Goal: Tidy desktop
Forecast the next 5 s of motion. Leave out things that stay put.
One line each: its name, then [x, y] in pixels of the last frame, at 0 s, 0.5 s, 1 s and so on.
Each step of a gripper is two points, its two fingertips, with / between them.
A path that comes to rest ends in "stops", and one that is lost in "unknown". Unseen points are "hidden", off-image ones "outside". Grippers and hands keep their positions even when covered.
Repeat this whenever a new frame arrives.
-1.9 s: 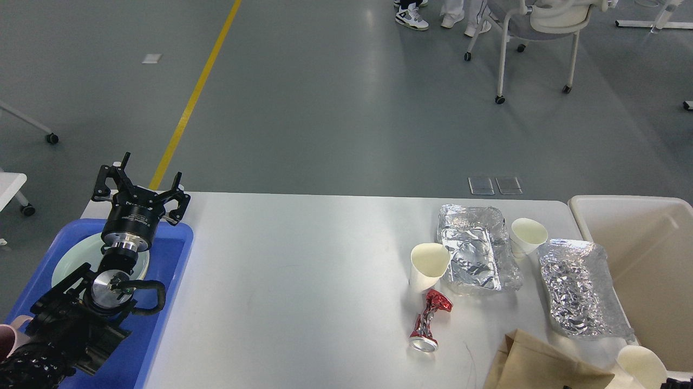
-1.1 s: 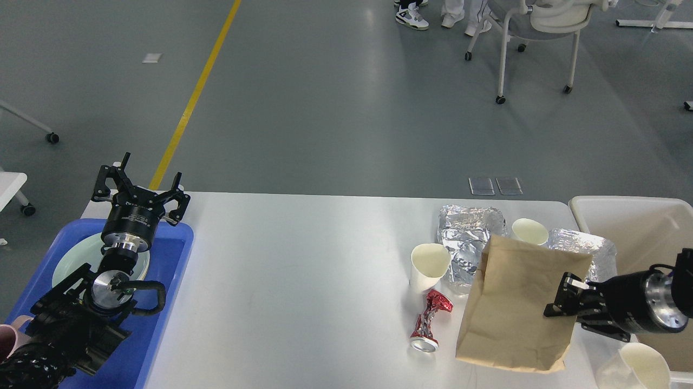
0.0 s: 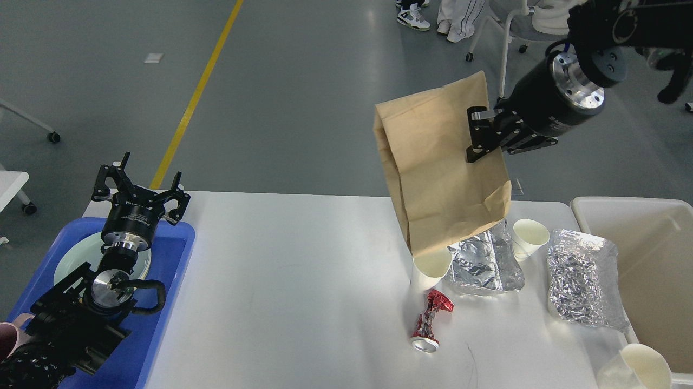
brown paper bag: [443, 164] [598, 213] [688, 301] [661, 325] [630, 307] stops
robot's right gripper: [477, 160]/[477, 160] [682, 183]/[682, 183] outside outside [692, 170]/outside [522, 140]/[567, 159] [509, 217]/[557, 235] [631, 296]/[683, 327] [643, 347]/outside [651, 374]/outside [651, 372]/[651, 372]

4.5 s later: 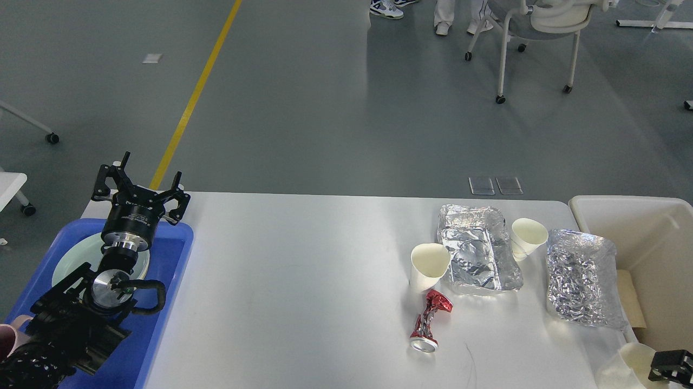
white paper cup: [635, 370] [633, 368] [636, 356] [611, 278] [524, 189] [626, 221] [673, 274] [648, 321] [638, 327] stops
robot's right gripper: [650, 375]/outside [652, 372]/[652, 372] [643, 372]/[643, 372] [619, 268]/[619, 268] [510, 200]/[510, 200] [615, 219]/[615, 219] outside [685, 275]/outside [654, 193]/outside [481, 193]/[529, 205] [555, 221]/[601, 237]

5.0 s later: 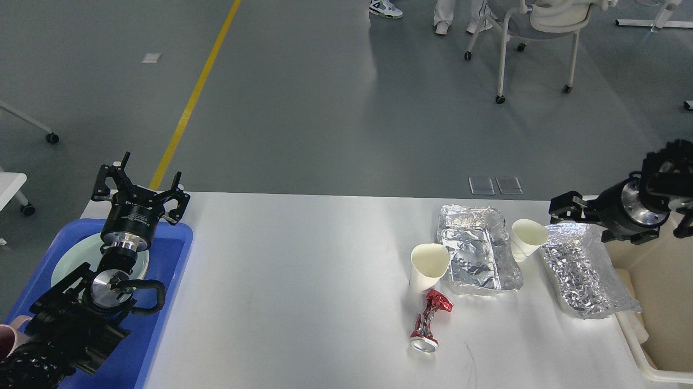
crinkled foil tray: [585, 270] [585, 270] [582, 270] [579, 264] [612, 246] [542, 182] [460, 165] [562, 161] [660, 237] [638, 307] [628, 320]
robot's right gripper: [553, 219]/[599, 235] [604, 266]/[647, 290] [609, 287]/[624, 295] [610, 294]/[610, 294] [646, 285]/[646, 285] [616, 160]/[616, 160] [484, 189]/[484, 189] [600, 186]/[600, 186] outside outside [628, 126]/[668, 150]

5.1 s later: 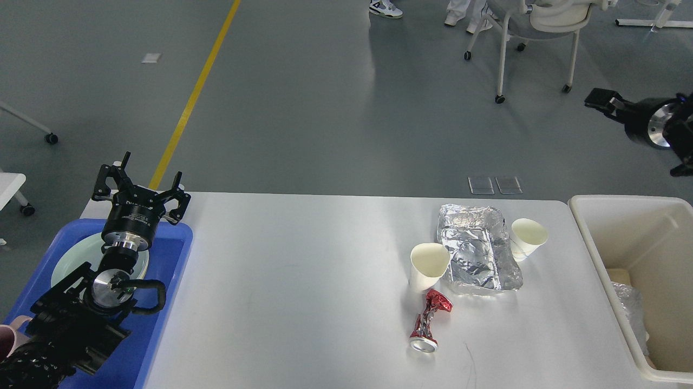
white paper cup: [527, 239] [527, 239] [527, 239] [527, 239] [529, 241] [534, 247] [543, 249] [564, 239] stops
robot's right gripper: [598, 104]/[636, 127] [470, 189]/[512, 202] [516, 198]/[556, 213] [546, 218]/[580, 241] [539, 239]/[569, 261] [552, 256]/[552, 256] [556, 257]/[556, 257] [589, 219]/[589, 219] [576, 184]/[576, 184] [580, 200]/[623, 217] [581, 222]/[622, 240]

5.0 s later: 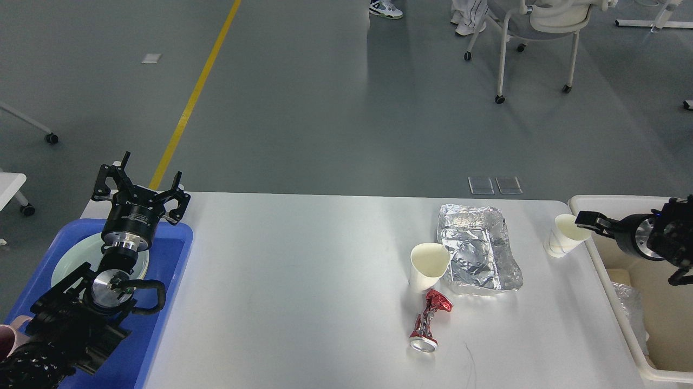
white paper cup: [567, 236] [567, 236] [564, 241] [563, 227] [543, 181] [474, 179] [627, 224] [660, 253] [643, 318] [639, 333] [639, 333]
robot's right gripper: [582, 221]/[624, 239] [572, 227]/[601, 241] [588, 240]/[588, 240] [585, 229]/[585, 229] [551, 163]/[551, 163] [483, 165]/[483, 165] [653, 220]/[653, 220] [663, 242]/outside [638, 231]/[685, 249] [550, 104]/[589, 122] [416, 159]/[457, 173]

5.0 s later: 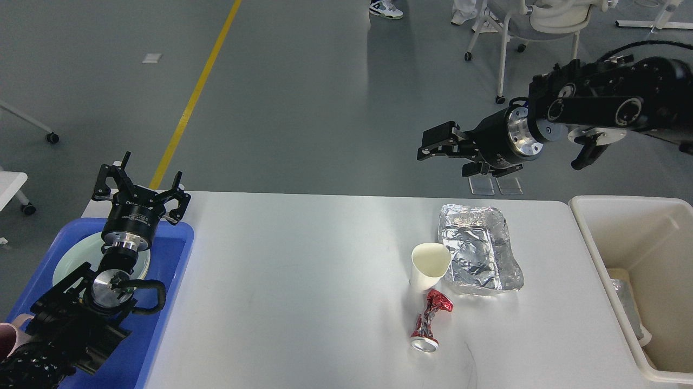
shiny aluminium foil container: [479, 250] [479, 250] [479, 250] [479, 250] [481, 237] [485, 178] [516, 172] [603, 199] [657, 264] [634, 296] [636, 298]
robot's right gripper: [416, 158]/[457, 172] [458, 200]/[495, 215] [489, 237]/[525, 252] [508, 258]/[508, 258] [507, 257]/[507, 257] [527, 192]/[527, 192] [495, 168]/[495, 168] [630, 206]/[630, 206] outside [676, 262]/outside [602, 127]/[643, 148]

